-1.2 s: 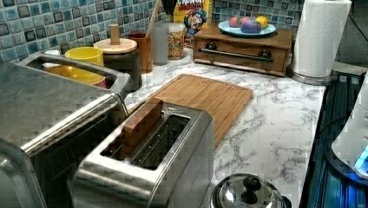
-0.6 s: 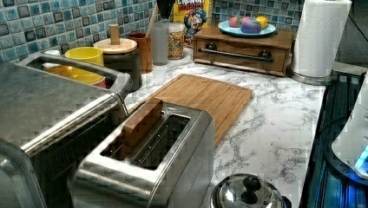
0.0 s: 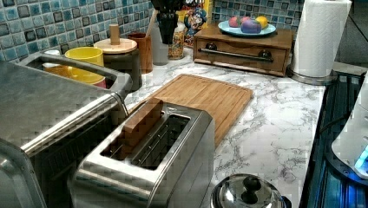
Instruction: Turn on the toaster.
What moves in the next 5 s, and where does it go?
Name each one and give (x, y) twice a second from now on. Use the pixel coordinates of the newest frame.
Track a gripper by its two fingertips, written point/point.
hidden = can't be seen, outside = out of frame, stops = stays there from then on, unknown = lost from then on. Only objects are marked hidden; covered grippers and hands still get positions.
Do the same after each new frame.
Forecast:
brown toy bread slice: (142, 130) (142, 130) (142, 130) (142, 130) (142, 130) (142, 133) (141, 139) (141, 144) (139, 147) stops
black robot gripper: (167, 44)/(168, 41) (176, 63)/(176, 59) (179, 75)/(179, 71) (182, 89)/(182, 85) (184, 105)/(185, 101) (184, 115)/(185, 111) (183, 120)/(184, 116) (182, 125)/(183, 121) (181, 128)/(182, 124) stops

